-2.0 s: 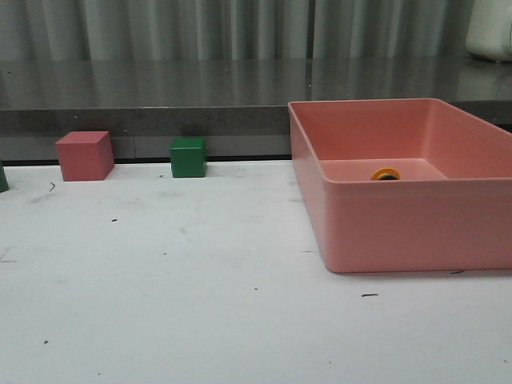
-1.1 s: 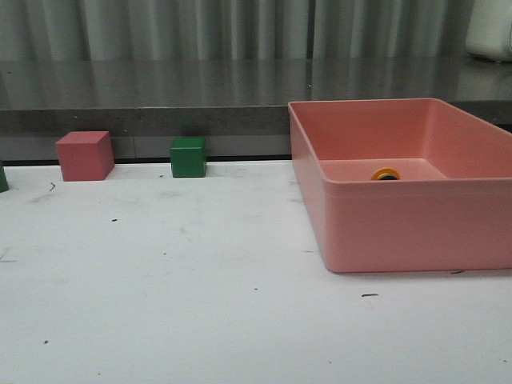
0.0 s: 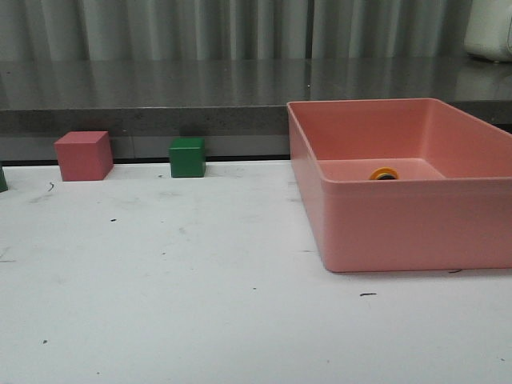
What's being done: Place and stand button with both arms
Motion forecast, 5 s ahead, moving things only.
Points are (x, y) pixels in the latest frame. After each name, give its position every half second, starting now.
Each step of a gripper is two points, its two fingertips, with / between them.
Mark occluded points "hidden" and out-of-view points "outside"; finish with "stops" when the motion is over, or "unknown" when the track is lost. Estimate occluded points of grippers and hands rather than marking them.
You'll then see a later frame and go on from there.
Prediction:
yellow-capped push button: (394, 194) (394, 194) (394, 194) (394, 194) (394, 194) (405, 166) (298, 71) (148, 133) (151, 188) (153, 237) (153, 238)
robot's right gripper: outside outside outside (371, 128)/(422, 135) (375, 185)/(419, 192) (383, 170)/(413, 175) (272, 9)/(304, 18) (112, 158)/(151, 160) (130, 234)/(167, 239) (127, 237)/(171, 243) (136, 126)/(157, 130)

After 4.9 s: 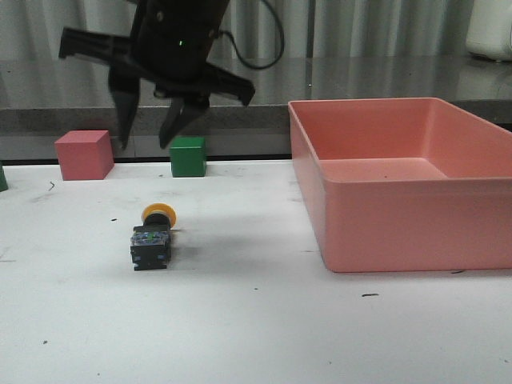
yellow-capped push button: (153, 238) (153, 238) (153, 238) (153, 238) (153, 238) (153, 238) (153, 238) (152, 238) (150, 238) (147, 186) (83, 93)
robot's left gripper: outside outside outside outside outside (3, 80)/(70, 75) (100, 203)/(162, 198) (140, 238)/(196, 235) (142, 247)/(172, 246) (145, 209)/(172, 209) (88, 92)/(116, 92)
robot's right gripper: (123, 139)/(158, 146) (296, 24)/(296, 24) outside outside stops

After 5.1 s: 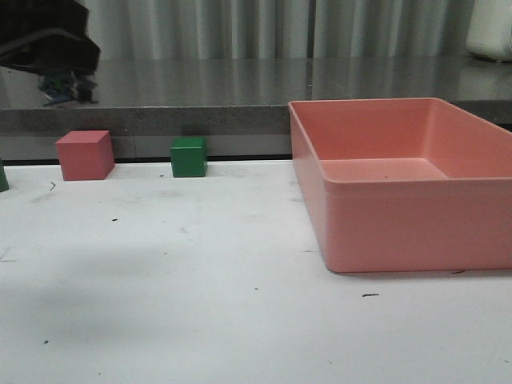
yellow-capped push button: (63, 70) (35, 83) (73, 186) (78, 205) (78, 206) (78, 207) (79, 213) (81, 223) stops
robot's left gripper: (57, 63)/(87, 63) (29, 89)/(61, 91) (68, 192)/(96, 197) (70, 212)/(98, 217) (70, 211)/(98, 217) (70, 214)/(98, 219) (64, 213)/(103, 221) (57, 208)/(99, 216) (57, 158)/(100, 164) (17, 41)/(65, 38) outside

